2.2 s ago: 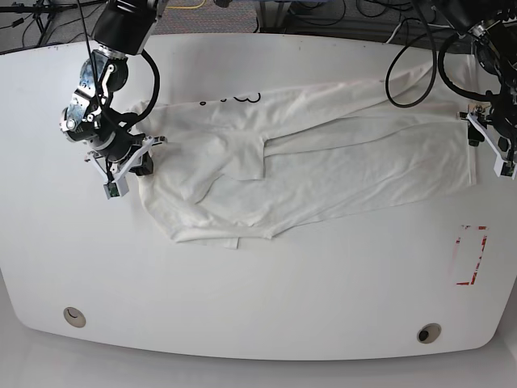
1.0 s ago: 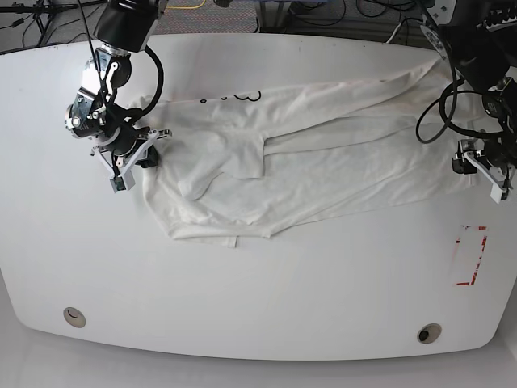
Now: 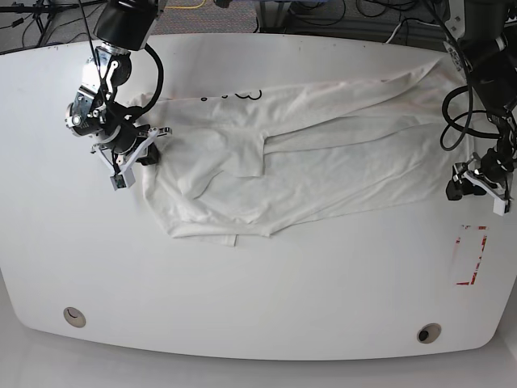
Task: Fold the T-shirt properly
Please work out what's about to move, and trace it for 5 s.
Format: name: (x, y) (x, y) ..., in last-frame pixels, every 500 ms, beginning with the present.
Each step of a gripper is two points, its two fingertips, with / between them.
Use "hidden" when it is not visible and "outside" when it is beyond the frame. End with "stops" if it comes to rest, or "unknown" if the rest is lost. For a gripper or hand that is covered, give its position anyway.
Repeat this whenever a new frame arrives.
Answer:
robot's left gripper: (473, 192)/(452, 196) (477, 189)/(454, 194) (480, 184)/(463, 185) (476, 176)/(468, 176) (478, 177)/(472, 177) (484, 184)/(483, 184) (493, 180)/(474, 176) (482, 179)/(459, 177) (479, 175)/(456, 174) (475, 178)/(453, 178) (467, 180)/(455, 181)

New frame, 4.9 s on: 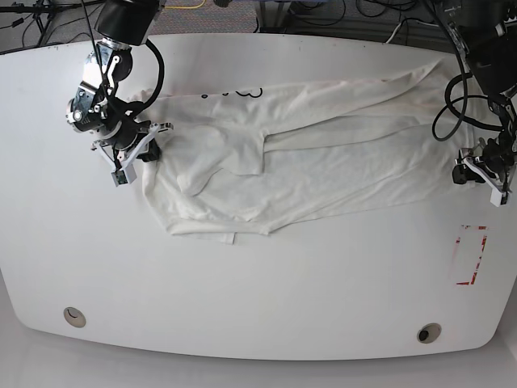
white T-shirt: (306, 148) (306, 148) (308, 145) (305, 143) (298, 146) (291, 150) (287, 151) stops
robot's left gripper: (471, 180)/(454, 180) (459, 180)/(458, 180) (463, 172)/(458, 171) (470, 175)/(469, 174) (481, 210)/(480, 210) (481, 236)/(481, 236) (482, 226)/(474, 225) (471, 211)/(445, 208) (463, 215)/(437, 212) (452, 209)/(427, 204) (445, 197)/(420, 194)
robot's right gripper: (154, 158)/(153, 159) (154, 158)/(153, 158) (154, 158)/(153, 158) (146, 160)/(144, 160) (136, 179)/(134, 179) (125, 201)/(123, 201) (124, 205)/(122, 205) (125, 197)/(123, 198) stops

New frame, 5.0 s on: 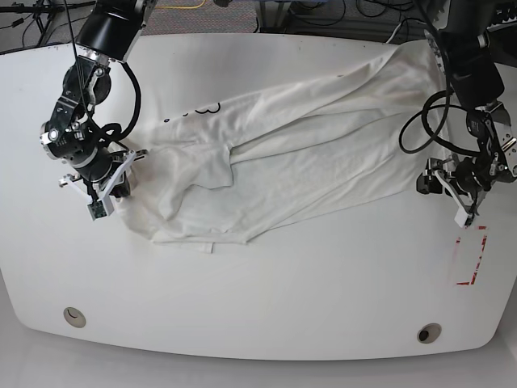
robot's left gripper: (445, 197)/(420, 194) (444, 196)/(419, 194) (441, 199)/(416, 198) (426, 197)/(413, 195) (424, 194)/(409, 192) (432, 181)/(414, 177) (444, 179)/(423, 174) (457, 156)/(436, 149) (445, 151)/(443, 150) (463, 131)/(444, 125) (464, 134)/(444, 128)

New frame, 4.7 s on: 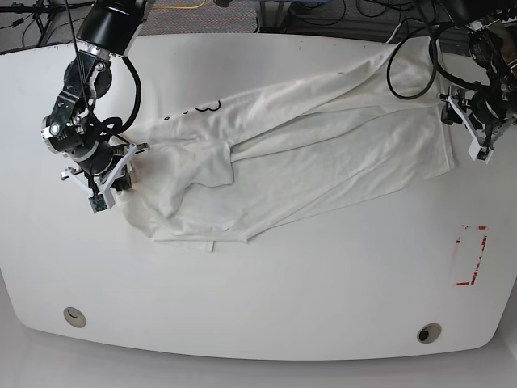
robot's left gripper: (464, 130)/(444, 124) (466, 141)/(446, 136) (466, 152)/(446, 149) (461, 146)/(441, 143) (466, 142)/(442, 139) (461, 142)/(438, 140) (457, 146)/(439, 144) (458, 149)/(433, 148) (450, 151)/(430, 149) (435, 152)/(434, 152) (435, 152)/(431, 152)

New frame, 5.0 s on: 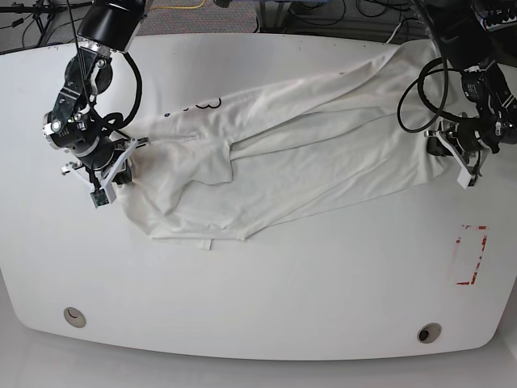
white T-shirt: (287, 148) (290, 143) (292, 141) (299, 133) (298, 138) (300, 149) (307, 169) (305, 177) (299, 175) (297, 174) (294, 174)
robot's left gripper: (435, 152)/(431, 152) (440, 141)/(439, 141) (443, 138)/(441, 138) (461, 144)/(459, 143) (461, 153)/(460, 152) (467, 182)/(465, 182) (474, 225)/(473, 225) (466, 236)/(454, 231) (476, 229)/(471, 228) (468, 219)/(462, 217) (461, 223)/(434, 216)
robot's right gripper: (127, 182)/(125, 183) (127, 183)/(125, 183) (126, 183)/(124, 184) (125, 186)/(123, 186) (122, 189)/(121, 189) (117, 195)/(115, 195) (100, 224)/(98, 224) (100, 224)/(98, 224) (102, 220)/(100, 221) (95, 226)/(92, 226) (98, 222)/(96, 223)

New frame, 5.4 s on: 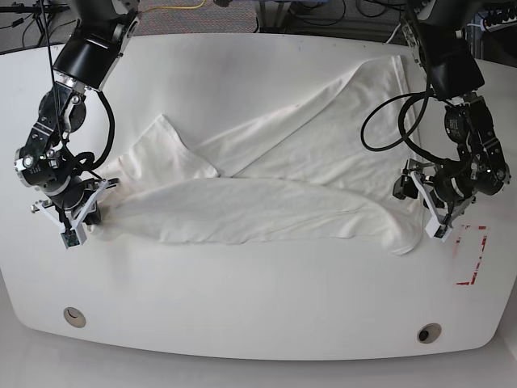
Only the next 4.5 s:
robot's left gripper: (423, 207)/(397, 198) (399, 202)/(374, 193) (406, 204)/(382, 198) (413, 207)/(389, 201) (415, 210)/(392, 207) (414, 211)/(391, 209) (411, 221)/(389, 222) (408, 213)/(388, 215) (412, 211)/(392, 212) (422, 209)/(401, 209)
robot's right gripper: (96, 223)/(94, 223) (96, 222)/(94, 223) (98, 219)/(96, 220) (100, 218)/(98, 218) (101, 215)/(99, 216) (100, 217)/(98, 218) (100, 218)/(98, 218) (113, 206)/(110, 207) stops

